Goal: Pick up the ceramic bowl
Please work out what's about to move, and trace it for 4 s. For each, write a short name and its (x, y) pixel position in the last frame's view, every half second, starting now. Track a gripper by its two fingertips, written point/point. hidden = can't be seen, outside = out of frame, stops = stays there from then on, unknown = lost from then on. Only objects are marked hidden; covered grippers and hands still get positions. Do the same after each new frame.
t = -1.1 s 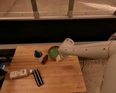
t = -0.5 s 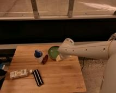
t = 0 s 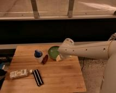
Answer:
green ceramic bowl: (56, 53) (56, 53) (56, 53) (56, 53) (56, 53) (56, 53) (56, 53) (53, 55) (54, 58)
robot's right gripper: (57, 61)/(69, 57) (57, 61)/(69, 57) (57, 60)/(68, 57) (57, 58)/(68, 55) (56, 56)/(66, 53) (56, 56)/(65, 54) (58, 57)/(63, 56) (60, 56)/(60, 56) (60, 54)/(61, 53)

